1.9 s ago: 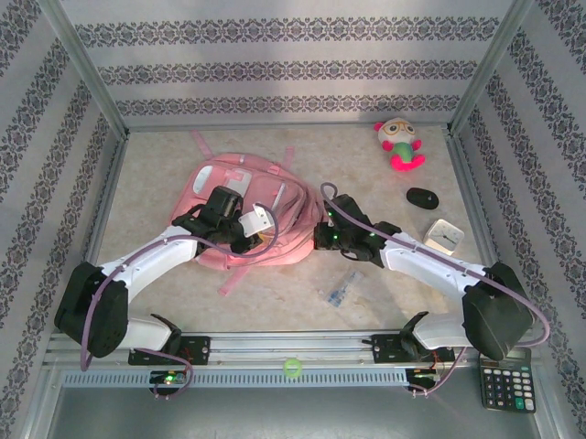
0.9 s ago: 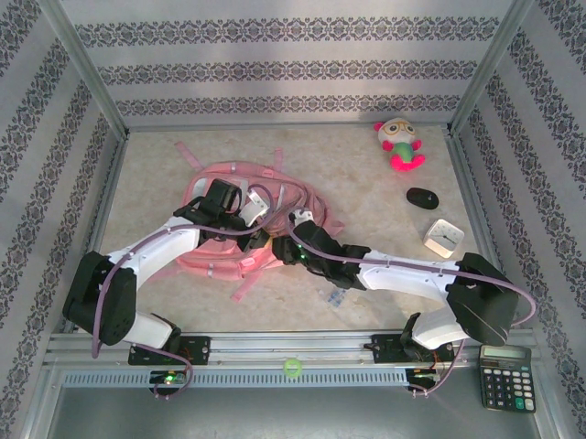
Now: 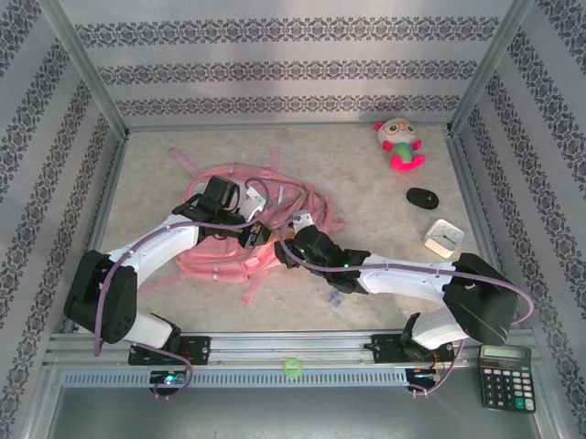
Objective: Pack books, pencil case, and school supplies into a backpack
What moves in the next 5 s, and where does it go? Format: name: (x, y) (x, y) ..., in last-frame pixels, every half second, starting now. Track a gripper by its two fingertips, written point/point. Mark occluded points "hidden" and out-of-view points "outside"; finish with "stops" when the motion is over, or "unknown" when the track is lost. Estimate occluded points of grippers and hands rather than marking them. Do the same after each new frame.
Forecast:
right gripper: (277, 245)/(276, 249) (283, 241)/(281, 251) (277, 239)/(277, 242) (279, 236)/(279, 240) (281, 237)/(281, 240) (285, 237)/(286, 240) (288, 237)/(289, 240) (292, 237)/(293, 241) (292, 237)/(293, 241) (276, 239)/(277, 242) (274, 235)/(275, 239)

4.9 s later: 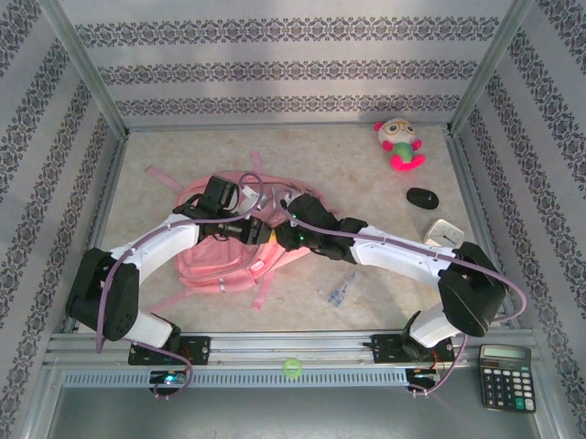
left gripper: (276, 235)/(274, 239) (276, 234)/(275, 238) (274, 238)/(273, 241) (279, 242)/(278, 245) (281, 243)/(280, 247) (280, 243)/(279, 246) (279, 241)/(278, 245) (280, 242)/(279, 246) (277, 249)/(275, 252) (279, 246)/(277, 250) (274, 247)/(272, 251)
right gripper: (274, 235)/(275, 239) (275, 236)/(275, 239) (287, 236)/(288, 240) (290, 250)/(287, 260) (287, 250)/(284, 257) (284, 247)/(283, 251) (283, 244)/(282, 248) (286, 240)/(285, 243) (280, 250)/(281, 253) (283, 251)/(284, 254) (290, 243)/(291, 247)

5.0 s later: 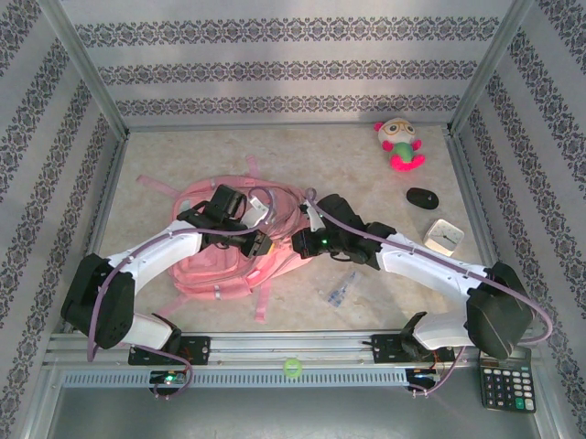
pink backpack: (244, 237) (243, 241) (246, 250) stops
left gripper: (274, 247)/(272, 251) (278, 249)/(277, 252) (285, 244)/(284, 248) (283, 244)/(282, 248) (285, 243)/(284, 247) (285, 243)/(284, 247) (282, 246)/(281, 250) (279, 249)/(278, 253) stops
right gripper: (290, 243)/(291, 247) (287, 251)/(287, 254) (282, 252)/(282, 255) (279, 243)/(279, 247) (285, 241)/(285, 244) (287, 241)/(288, 245) (284, 244)/(285, 248) (291, 243)/(292, 246) (298, 246)/(298, 253) (290, 253)/(289, 261) (285, 250)/(285, 254)

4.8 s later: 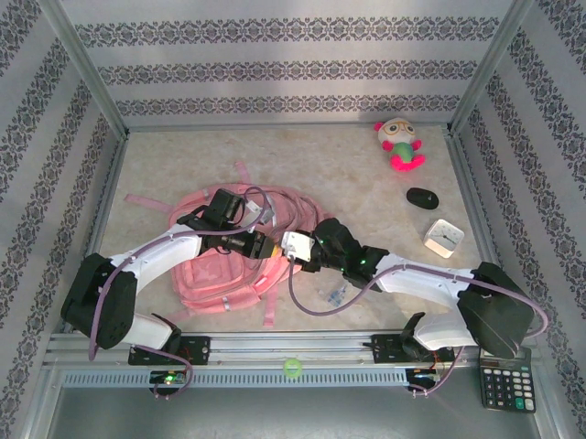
pink backpack: (247, 246) (245, 246) (244, 245) (239, 243) (234, 241) (233, 240) (233, 240) (233, 239) (226, 232) stops
left gripper: (278, 251)/(277, 254) (277, 252)/(275, 256) (277, 253)/(274, 257) (272, 256)/(269, 259) (267, 258)/(265, 262) (263, 259)/(261, 262) (262, 259)/(260, 262) (261, 259)/(259, 262) (251, 262)/(249, 265) (260, 262)/(258, 266) (268, 258)/(266, 262)
right gripper: (285, 252)/(284, 255) (286, 249)/(286, 253) (287, 246)/(288, 252) (282, 252)/(283, 256) (277, 257)/(279, 261) (273, 260)/(274, 264) (273, 260)/(274, 263) (287, 255)/(289, 259) (277, 261)/(278, 264) (274, 261)/(275, 264) (277, 256)/(278, 260)

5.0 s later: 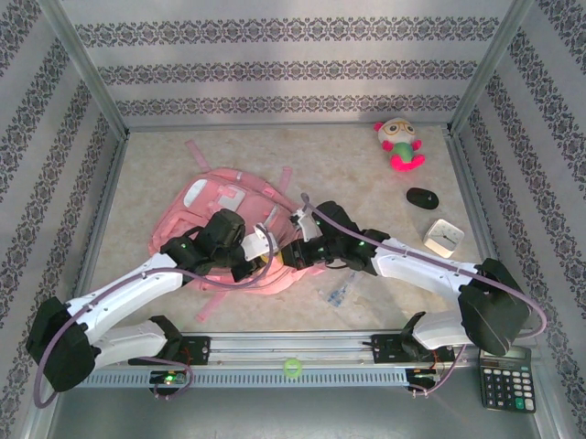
pink backpack: (230, 231) (233, 233) (235, 233) (239, 235) (242, 241) (240, 243) (241, 246) (247, 247) (252, 248) stops
left gripper: (268, 258)/(266, 262) (259, 264)/(258, 268) (266, 266)/(264, 271) (271, 266)/(269, 272) (258, 270)/(257, 274) (276, 270)/(275, 276) (273, 271)/(272, 279) (263, 263)/(265, 286) (252, 256)/(258, 293) (242, 248)/(250, 288) (240, 246)/(249, 285)
right gripper: (277, 256)/(278, 260) (289, 250)/(290, 254) (291, 252)/(292, 255) (293, 252)/(294, 256) (301, 246)/(301, 250) (293, 253)/(294, 256) (297, 248)/(296, 252) (305, 235)/(300, 242) (313, 222)/(305, 233) (302, 236)/(298, 253) (288, 246)/(285, 266)

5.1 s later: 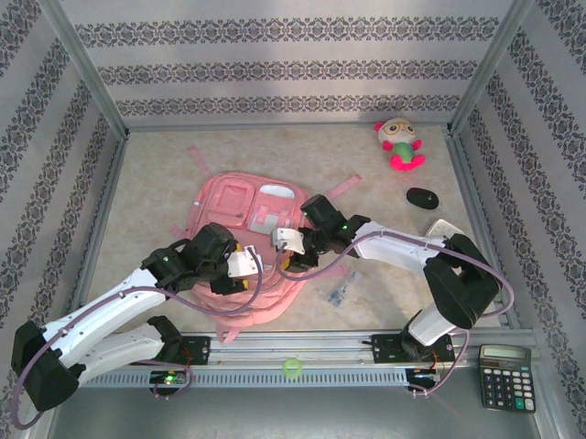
pink backpack: (255, 248) (255, 248) (255, 246) (255, 246) (255, 248) (255, 248) (256, 242) (259, 242) (260, 245) (270, 228) (269, 226)
left gripper: (240, 246)/(249, 285) (240, 249)/(250, 286) (248, 264)/(251, 280) (251, 269)/(251, 274) (254, 268)/(254, 273) (255, 266)/(255, 271) (261, 258)/(259, 262) (266, 259)/(264, 264) (262, 266)/(262, 271) (256, 245)/(256, 251) (244, 240)/(257, 261)
right gripper: (286, 247)/(283, 267) (281, 257)/(277, 273) (278, 260)/(275, 278) (280, 261)/(277, 279) (285, 250)/(279, 270) (281, 257)/(277, 270) (277, 266)/(279, 271) (294, 237)/(295, 247) (284, 248)/(295, 255) (283, 235)/(287, 241) (281, 233)/(285, 239)

